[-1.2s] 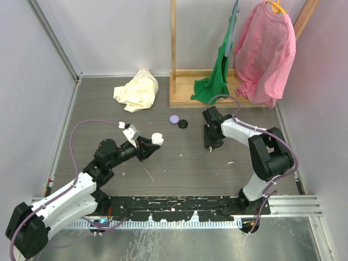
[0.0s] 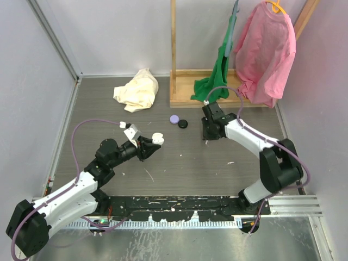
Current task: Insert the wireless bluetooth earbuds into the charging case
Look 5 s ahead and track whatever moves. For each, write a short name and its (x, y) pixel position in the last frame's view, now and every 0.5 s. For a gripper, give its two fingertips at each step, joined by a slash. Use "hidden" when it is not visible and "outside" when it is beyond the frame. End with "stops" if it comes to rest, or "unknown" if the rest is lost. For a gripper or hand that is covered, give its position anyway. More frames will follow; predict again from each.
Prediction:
white charging case: (158, 139) (159, 135) (161, 133) (163, 132) (164, 130) (164, 129) (164, 130) (163, 131) (162, 130) (161, 130) (162, 134)
white earbud: (207, 142) hidden hidden hidden hidden hidden hidden hidden (164, 132) (163, 132) (164, 135)
robot's left gripper: (157, 142)/(160, 145) (158, 137)/(160, 140) (164, 134)/(166, 138) (167, 133)/(168, 137) (167, 134)/(169, 137) (166, 132)/(167, 135) (165, 133)/(167, 137) (165, 134)/(166, 138) (163, 133)/(165, 136) (161, 132)/(163, 135) (163, 136)/(165, 140)
robot's right gripper: (205, 140)/(208, 139) (190, 125)/(193, 124) (177, 126)/(180, 124) (170, 128)/(172, 125) (166, 130)/(169, 127) (165, 131)/(167, 128) (163, 135)/(166, 130) (164, 140)/(170, 128) (164, 133)/(175, 120) (166, 133)/(177, 121) (170, 132)/(182, 120)

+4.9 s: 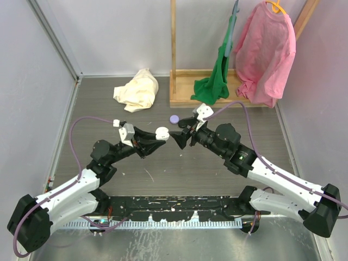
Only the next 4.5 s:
white charging case: (162, 134) (163, 135) (165, 137) (166, 137) (168, 135) (173, 131) (173, 128) stops
robot's left gripper: (163, 136)/(165, 139) (164, 138)/(166, 142) (166, 140)/(167, 143) (166, 139)/(167, 142) (167, 137)/(169, 138) (172, 136)/(175, 135) (172, 131)/(177, 129) (167, 132)/(178, 128) (135, 136)/(151, 130) (98, 133)/(118, 131)
robot's right gripper: (170, 132)/(183, 120) (165, 131)/(172, 123) (161, 136)/(164, 131) (163, 137)/(165, 131) (179, 132)/(190, 124) (199, 135)/(215, 130) (207, 134)/(223, 130) (210, 134)/(227, 132) (220, 133)/(240, 132) (227, 136)/(249, 136)

